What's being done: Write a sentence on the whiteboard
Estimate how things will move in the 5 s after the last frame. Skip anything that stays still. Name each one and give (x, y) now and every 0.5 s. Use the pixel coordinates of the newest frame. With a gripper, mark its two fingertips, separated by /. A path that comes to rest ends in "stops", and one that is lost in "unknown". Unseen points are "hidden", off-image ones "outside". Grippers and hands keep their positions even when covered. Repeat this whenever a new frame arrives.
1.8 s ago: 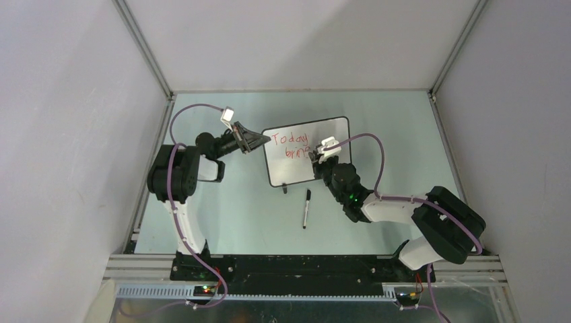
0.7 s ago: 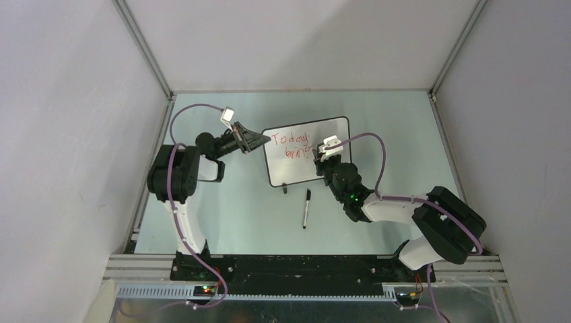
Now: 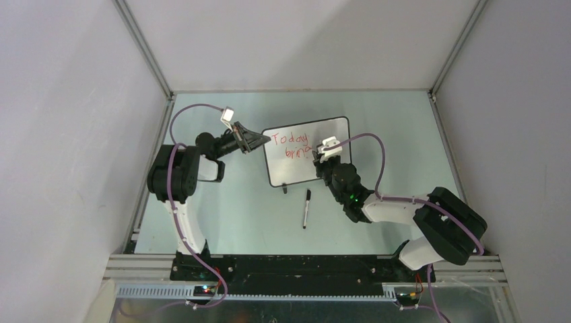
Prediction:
red marker: (320, 153) (321, 156) (321, 158) (321, 159) (319, 160) (317, 161) (322, 156) (328, 151) (331, 149) (328, 151) (326, 152)

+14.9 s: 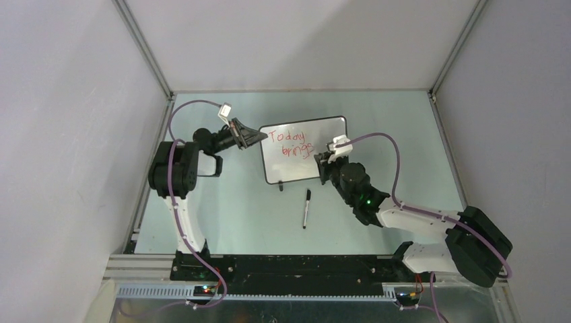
red marker: (324, 158) (306, 169) (300, 174) (302, 169) (300, 167) stops
robot's right gripper: (316, 155)/(318, 154) (295, 168)/(297, 167) (294, 169)/(295, 168) (298, 165)/(299, 164) stops

